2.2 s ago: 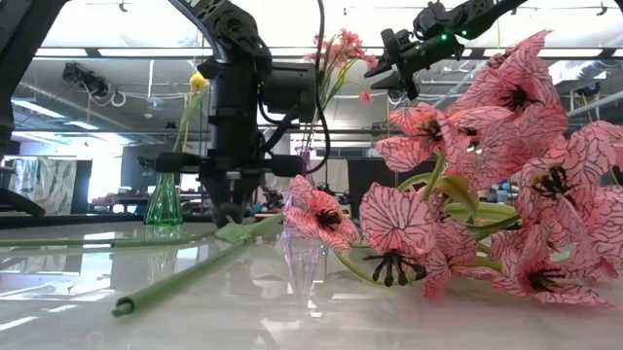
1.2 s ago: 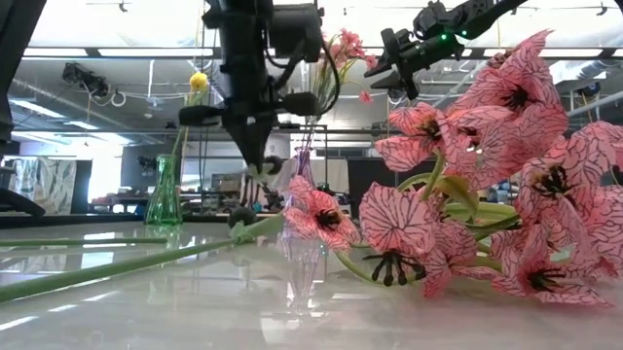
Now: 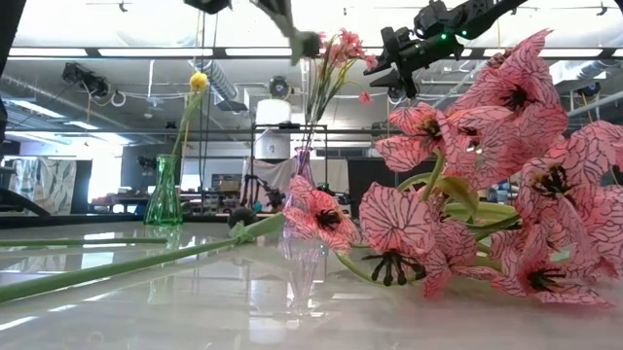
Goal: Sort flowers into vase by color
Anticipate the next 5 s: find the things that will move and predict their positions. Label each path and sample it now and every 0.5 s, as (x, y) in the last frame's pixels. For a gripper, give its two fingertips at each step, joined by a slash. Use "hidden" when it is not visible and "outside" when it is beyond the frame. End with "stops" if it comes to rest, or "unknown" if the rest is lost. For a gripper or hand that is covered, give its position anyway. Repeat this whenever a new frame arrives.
dark flower with green stem: (291, 29) (278, 21) (329, 21) (378, 4) hidden hidden hidden hidden hidden hidden hidden
robot's left gripper: (289, 37)/(289, 37) outside outside outside outside outside outside outside outside outside outside
robot's right gripper: (364, 73)/(369, 83) (364, 73)/(369, 83) (364, 73)/(369, 83) (364, 73)/(369, 83) (364, 73)/(369, 83) (364, 72)/(369, 83) (362, 64)/(366, 78) (377, 14)/(373, 33) outside outside outside

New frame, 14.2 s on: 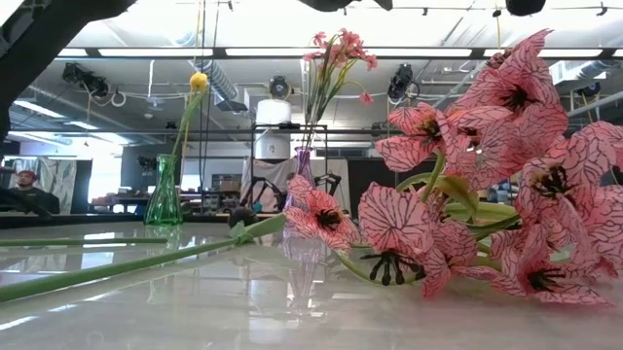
robot's left gripper: outside outside outside outside (486, 6)/outside outside outside outside outside (259, 19)/outside (209, 78)/(198, 24)

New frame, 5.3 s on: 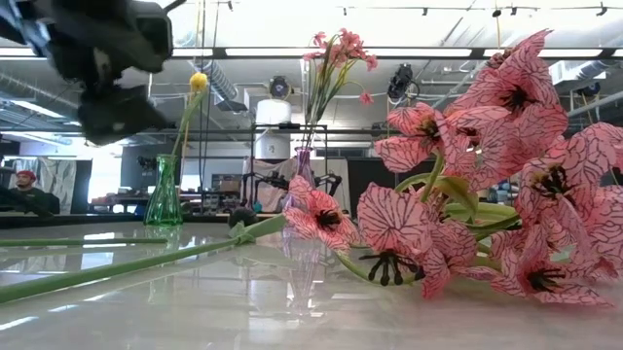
dark flower with green stem: (76, 242) (76, 242) (76, 242) (76, 242) (76, 242) (75, 244) (71, 243) (70, 241) (77, 221) (79, 151) (79, 54)
robot's left gripper: (163, 122)/(157, 68) (13, 176)/(16, 122) outside outside outside outside outside outside outside outside (178, 58)/(179, 56)

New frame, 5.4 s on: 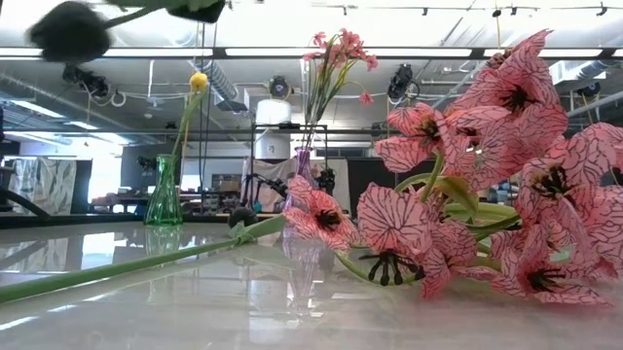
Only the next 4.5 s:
dark flower with green stem: (102, 23) (232, 7) (334, 1) (374, 2) (389, 3) hidden hidden hidden hidden hidden
robot's left gripper: (260, 0)/outside outside outside outside outside outside outside outside outside outside

